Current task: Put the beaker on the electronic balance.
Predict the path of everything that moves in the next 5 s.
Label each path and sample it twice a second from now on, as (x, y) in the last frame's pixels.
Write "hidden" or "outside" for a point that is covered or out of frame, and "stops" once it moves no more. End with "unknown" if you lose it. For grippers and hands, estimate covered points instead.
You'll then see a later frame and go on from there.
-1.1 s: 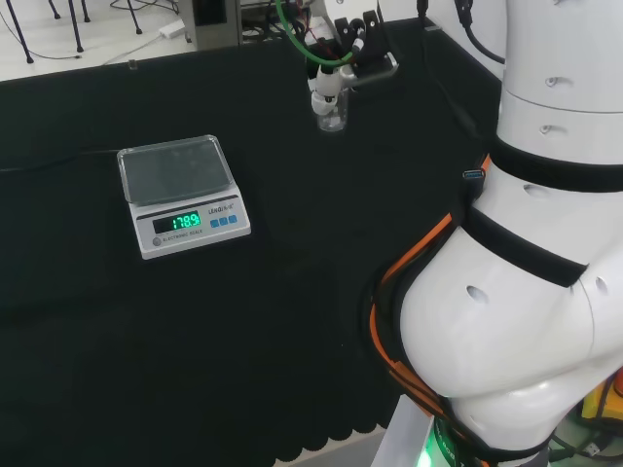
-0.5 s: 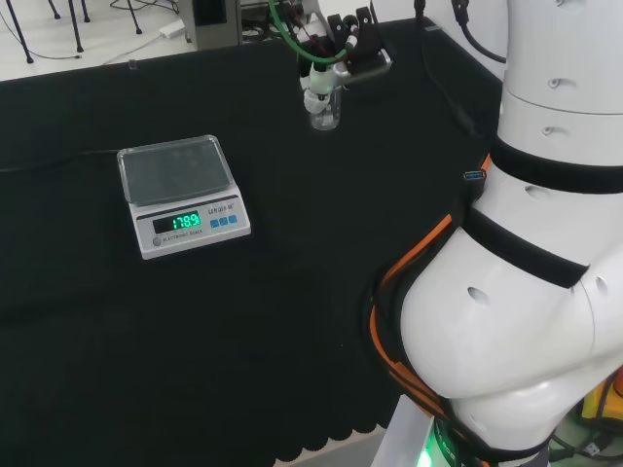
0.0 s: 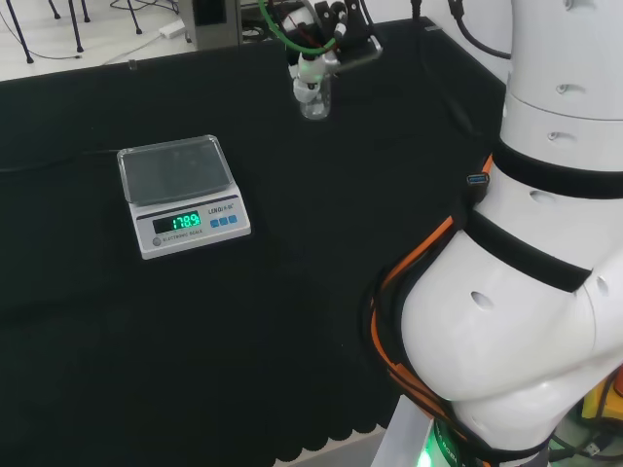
clear glass beaker: (313, 94) (297, 81) (269, 84) (229, 104) (196, 115) (165, 135) (161, 147) (166, 147) (172, 147) (176, 151) (179, 153)
robot's hand: (301, 85) (281, 64) (256, 71) (215, 96) (183, 106) (150, 125) (144, 141) (150, 141) (160, 144) (164, 145) (162, 150)

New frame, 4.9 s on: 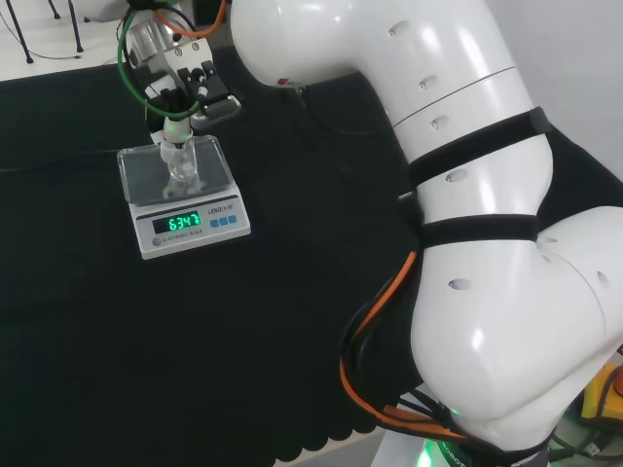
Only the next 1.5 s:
robot's hand: (162, 147) (145, 139) (128, 113) (153, 105)

